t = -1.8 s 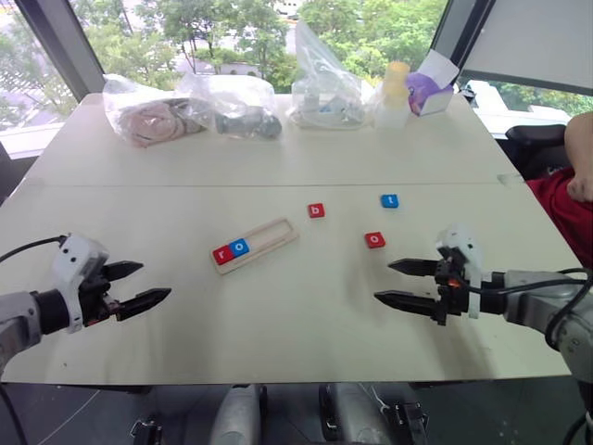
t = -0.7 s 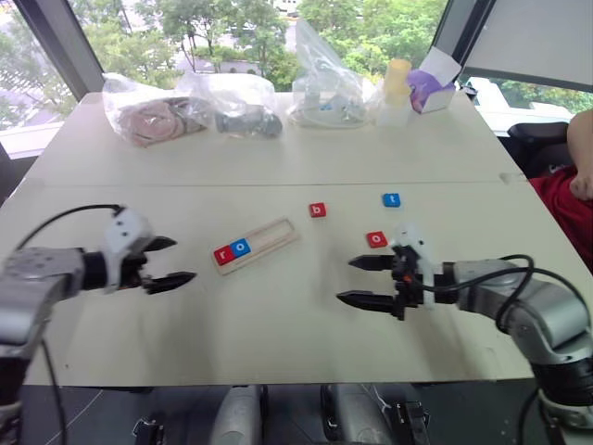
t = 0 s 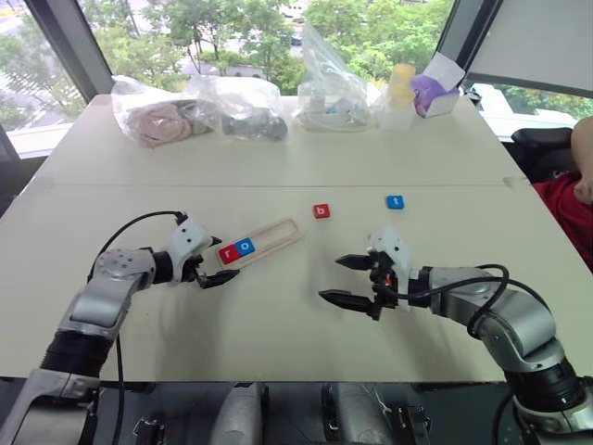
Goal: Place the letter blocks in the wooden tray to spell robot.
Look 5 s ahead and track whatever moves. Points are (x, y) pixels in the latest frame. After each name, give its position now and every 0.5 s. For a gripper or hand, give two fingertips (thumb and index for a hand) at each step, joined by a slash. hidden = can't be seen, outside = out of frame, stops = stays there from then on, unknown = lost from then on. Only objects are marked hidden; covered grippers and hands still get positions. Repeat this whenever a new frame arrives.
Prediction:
wooden tray: (259, 245) (265, 252) (290, 261) (285, 261) (280, 262) stops
red letter r block: (229, 254) (233, 258) (256, 257) (250, 257) (246, 258) stops
blue letter o block: (245, 247) (249, 252) (273, 257) (268, 257) (263, 257) stops
red letter b block: (322, 211) (320, 210) (318, 210) (312, 210) (307, 210) (307, 208) (359, 236) (394, 263) (394, 272) (394, 272) (389, 267)
red letter o block: hidden (378, 240) (376, 240) hidden hidden hidden (366, 237) stops
blue letter t block: (395, 202) (393, 201) (391, 200) (384, 199) (378, 198) stops
left gripper: (222, 241)/(241, 271) (232, 247)/(244, 275) (258, 244)/(258, 276) (226, 235)/(233, 270) (211, 218)/(228, 253) (215, 205)/(239, 238) (262, 220)/(280, 259) (290, 233)/(302, 273) (284, 244)/(289, 288) (283, 258)/(283, 306) (246, 251)/(251, 292)
right gripper: (335, 261)/(318, 293) (348, 258)/(329, 287) (374, 227)/(347, 248) (340, 205)/(313, 222) (311, 194)/(290, 213) (304, 196)/(293, 214) (360, 226)/(349, 238) (402, 244)/(385, 252) (420, 243)/(393, 261) (407, 253)/(390, 285) (393, 257)/(383, 277)
human hand: (591, 197)/(588, 204) (591, 194)/(586, 201) (591, 192)/(585, 199) (591, 188)/(587, 195) (591, 183)/(586, 190) stops

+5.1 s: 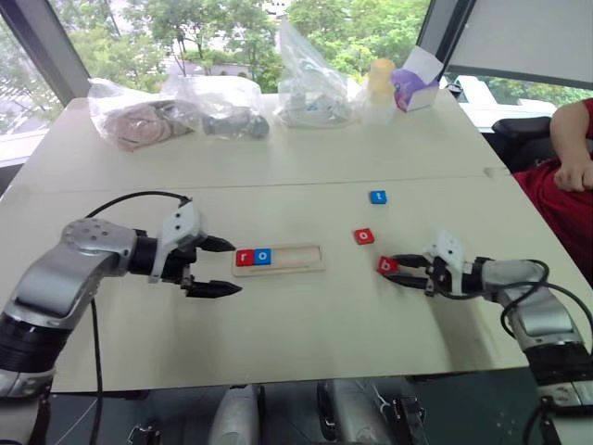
red letter b block: (387, 266) (287, 240) (276, 253) stops
red letter o block: (364, 236) hidden hidden hidden hidden (367, 237) (363, 237) (359, 235) (396, 253) (396, 258) (396, 258)
left gripper: (236, 248)/(243, 288) (208, 245)/(221, 282) (205, 245)/(221, 280) (208, 242)/(225, 277) (211, 243)/(229, 277) (226, 232)/(243, 268) (286, 218)/(301, 256) (299, 223)/(312, 261) (304, 238)/(313, 279) (309, 248)/(314, 291) (277, 243)/(282, 286)
right gripper: (391, 258)/(382, 274) (288, 230)/(284, 250) (277, 243)/(274, 263) (276, 246)/(273, 266) (272, 239)/(270, 271) (310, 193)/(296, 223) (360, 217)/(338, 228) (361, 227)/(350, 237) (395, 244)/(385, 261) (395, 241)/(373, 248) (394, 245)/(381, 258)

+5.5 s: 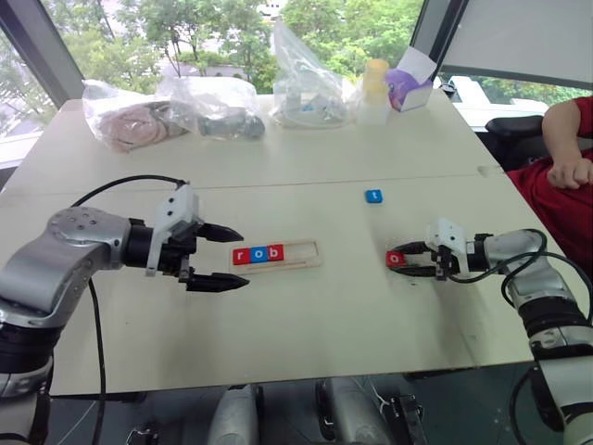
red letter o block: (396, 259) (314, 242) (288, 246) stops
left gripper: (245, 238)/(250, 282) (217, 248)/(226, 287) (210, 250)/(223, 288) (212, 247)/(227, 284) (214, 244)/(230, 281) (214, 248)/(230, 284) (217, 247)/(233, 283) (219, 247)/(235, 283) (236, 232)/(253, 268) (277, 195)/(296, 230) (278, 201)/(296, 236)
right gripper: (393, 249)/(389, 269) (313, 234)/(309, 253) (286, 237)/(284, 257) (288, 240)/(286, 259) (290, 240)/(288, 260) (285, 231)/(285, 268) (297, 222)/(296, 258) (297, 221)/(294, 257) (321, 213)/(315, 242) (383, 193)/(367, 206) (369, 186)/(353, 201)

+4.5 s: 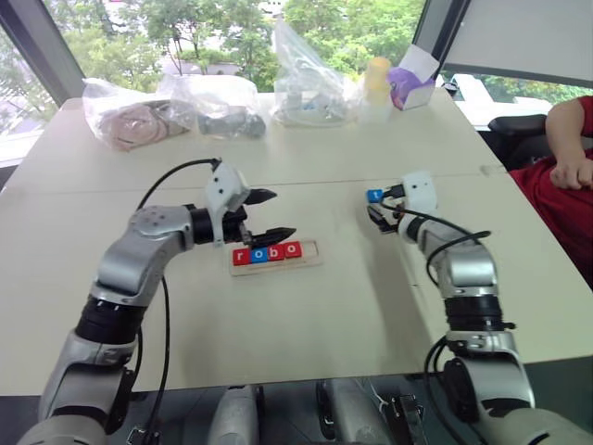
blue letter t block: (375, 196) (372, 196) (367, 195) (379, 245) (379, 256) (384, 255) (384, 244) (380, 253) (378, 255) (378, 255) (354, 242)
left gripper: (277, 195)/(296, 230) (278, 201)/(296, 236) (279, 208)/(295, 246) (278, 227)/(292, 267) (268, 232)/(278, 274) (269, 233)/(278, 275) (263, 236)/(273, 276) (258, 239)/(270, 278) (261, 241)/(272, 280) (260, 241)/(271, 280) (254, 248)/(263, 290)
right gripper: (383, 193)/(367, 206) (369, 186)/(353, 201) (367, 187)/(358, 203) (380, 236)/(370, 252) (394, 232)/(368, 239) (385, 240)/(374, 272) (383, 241)/(373, 275) (374, 240)/(367, 275) (383, 241)/(372, 271) (379, 244)/(366, 265) (353, 233)/(343, 250)

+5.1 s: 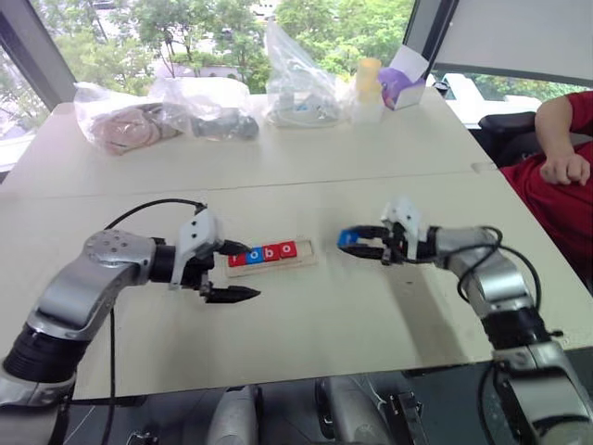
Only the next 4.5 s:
blue letter t block: (348, 239) (309, 246) (305, 247) (303, 248) stops
left gripper: (252, 250)/(261, 293) (226, 248)/(239, 286) (225, 250)/(240, 289) (225, 252)/(241, 291) (225, 252)/(240, 289) (225, 249)/(241, 287) (225, 250)/(240, 287) (225, 251)/(240, 289) (221, 251)/(238, 288) (213, 250)/(232, 286)
right gripper: (347, 230)/(338, 247) (307, 236)/(304, 256) (302, 238)/(300, 256) (300, 236)/(299, 256) (311, 223)/(307, 251) (317, 216)/(313, 247) (320, 215)/(314, 245) (322, 215)/(314, 245) (324, 217)/(316, 247) (334, 216)/(325, 247)

